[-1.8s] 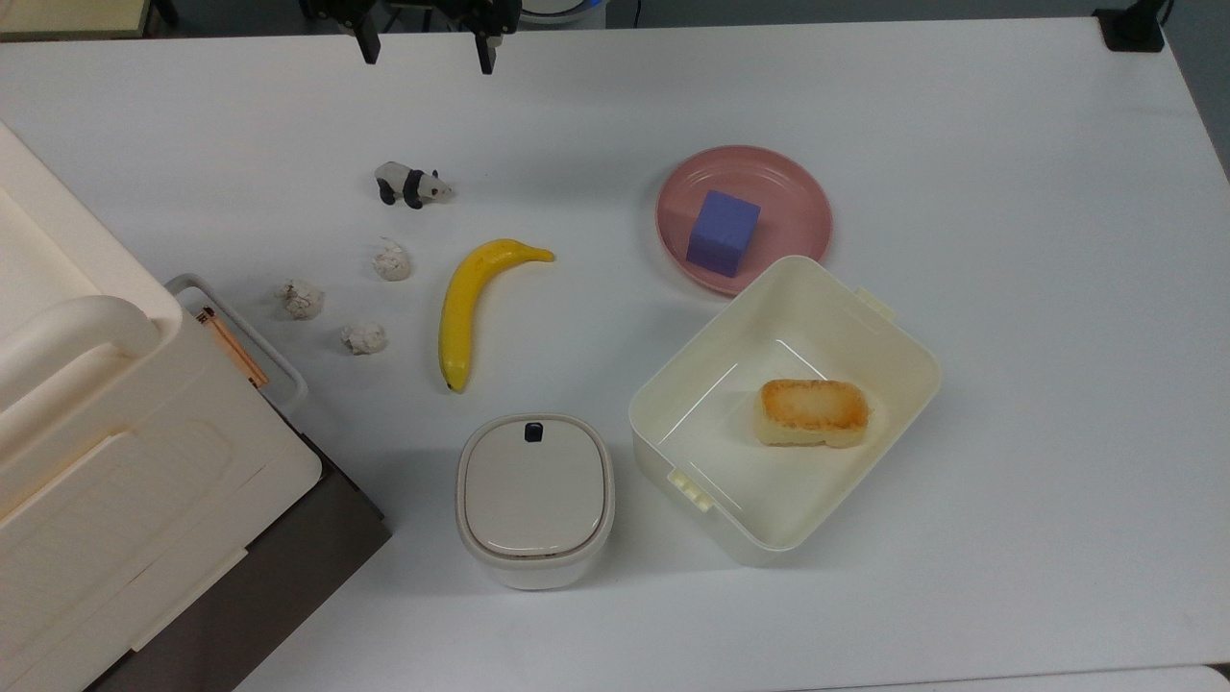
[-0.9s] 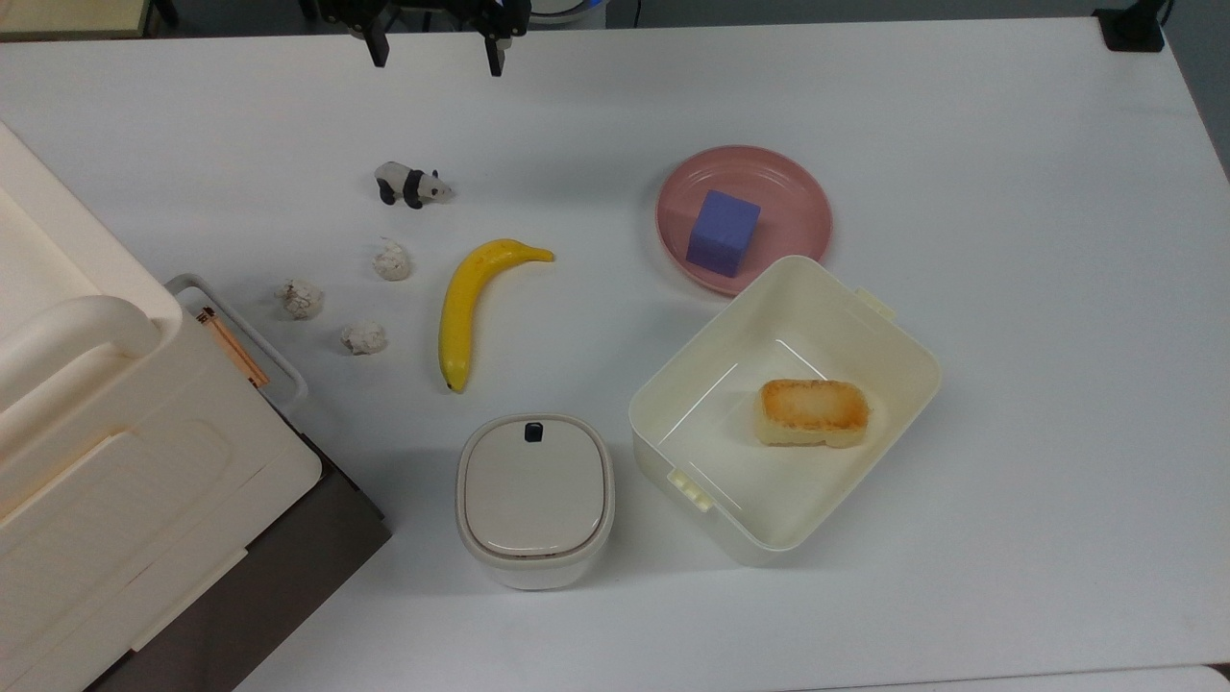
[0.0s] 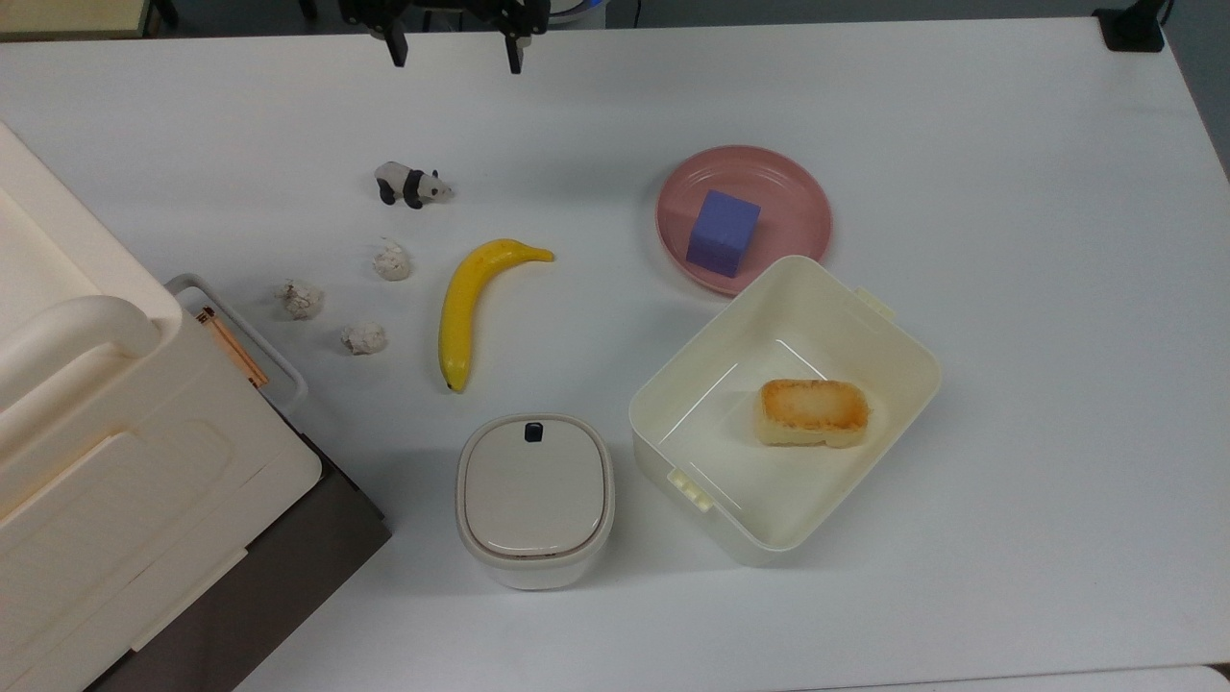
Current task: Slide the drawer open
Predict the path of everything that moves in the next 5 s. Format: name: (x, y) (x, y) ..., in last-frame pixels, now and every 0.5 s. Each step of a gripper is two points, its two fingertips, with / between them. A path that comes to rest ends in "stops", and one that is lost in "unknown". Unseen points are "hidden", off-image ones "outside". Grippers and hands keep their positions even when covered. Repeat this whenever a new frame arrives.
wooden drawer with white handle: (131, 431) (131, 431) (131, 431) (131, 431) (131, 431) (131, 431) (131, 431) (131, 431) (133, 428) (154, 411) (215, 359)
gripper: (406, 59)/(511, 66) (414, 61)/(518, 66) (358, 69)/(466, 59) (249, 180)/(350, 156) (251, 265)/(345, 239) (222, 322)/(316, 300) (196, 316)/(296, 297) (194, 309)/(295, 291) (234, 322)/(326, 298) (253, 321)/(341, 294) (323, 270)/(402, 236)

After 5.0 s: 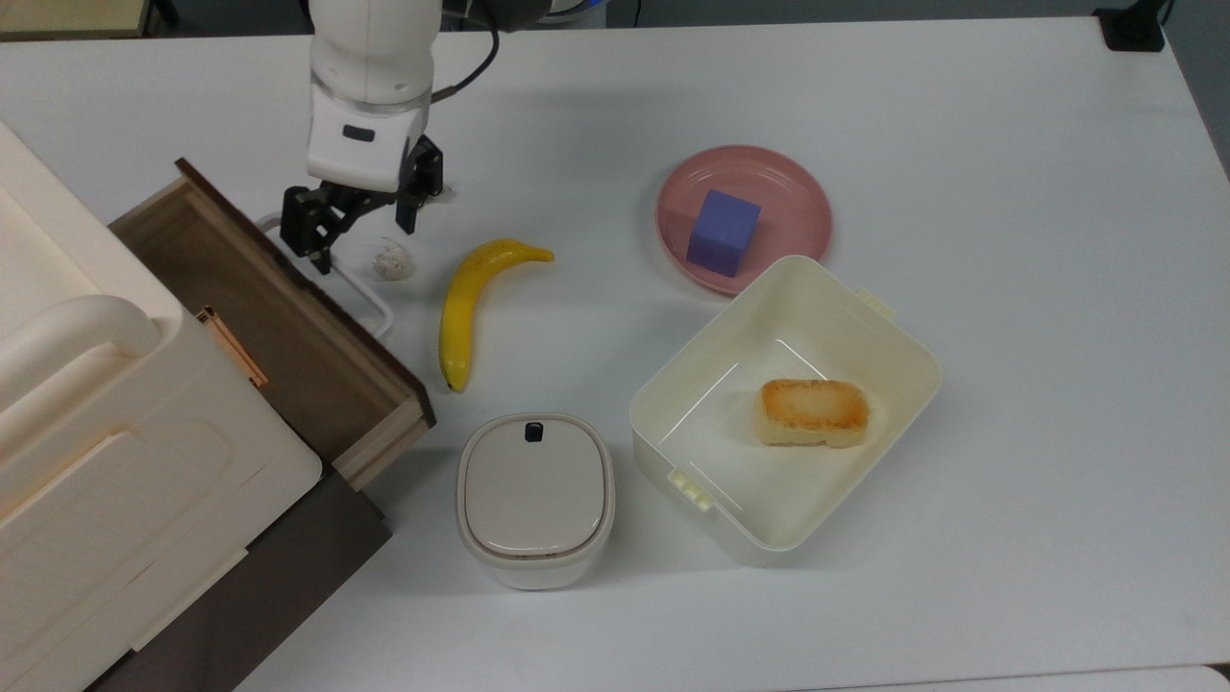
wooden drawer with white handle: (217, 358) (237, 340) stops
gripper: (324, 269)/(403, 235) (355, 226)/(434, 189) (409, 147)/(511, 132) (387, 101)/(486, 125) (401, 117)/(503, 125) (407, 123)/(508, 131) stops

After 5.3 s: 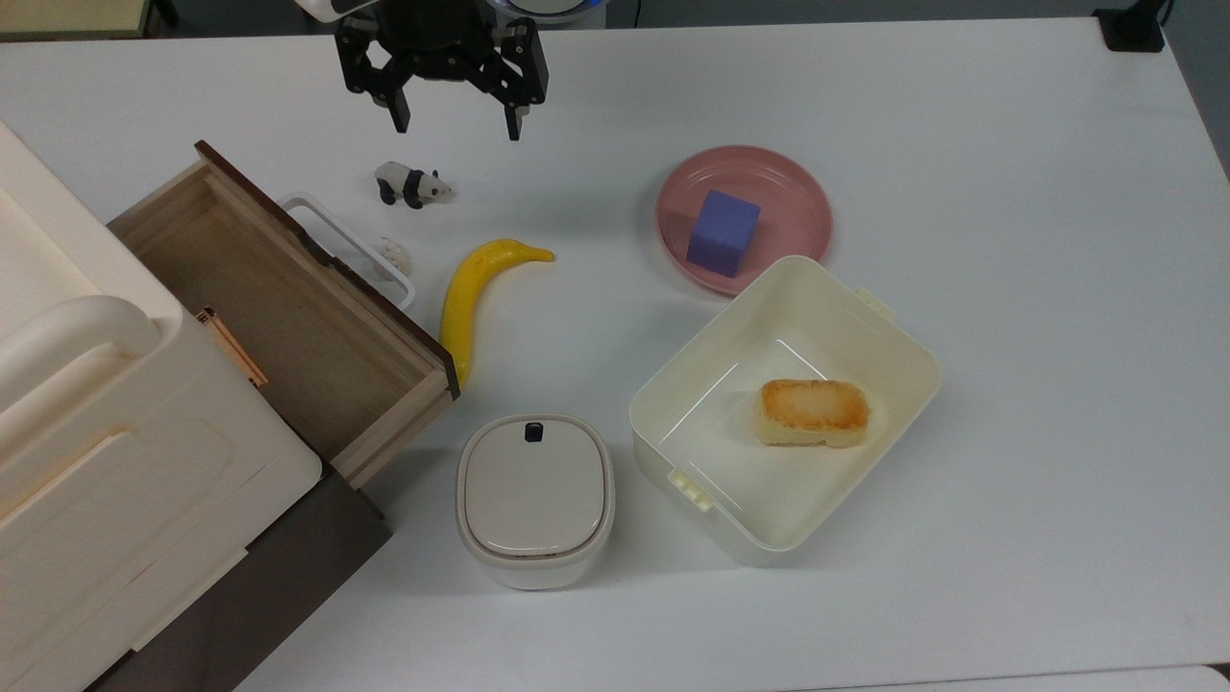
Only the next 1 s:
gripper: (408, 125)/(510, 132) (400, 121)/(503, 129) (386, 110)/(488, 119)

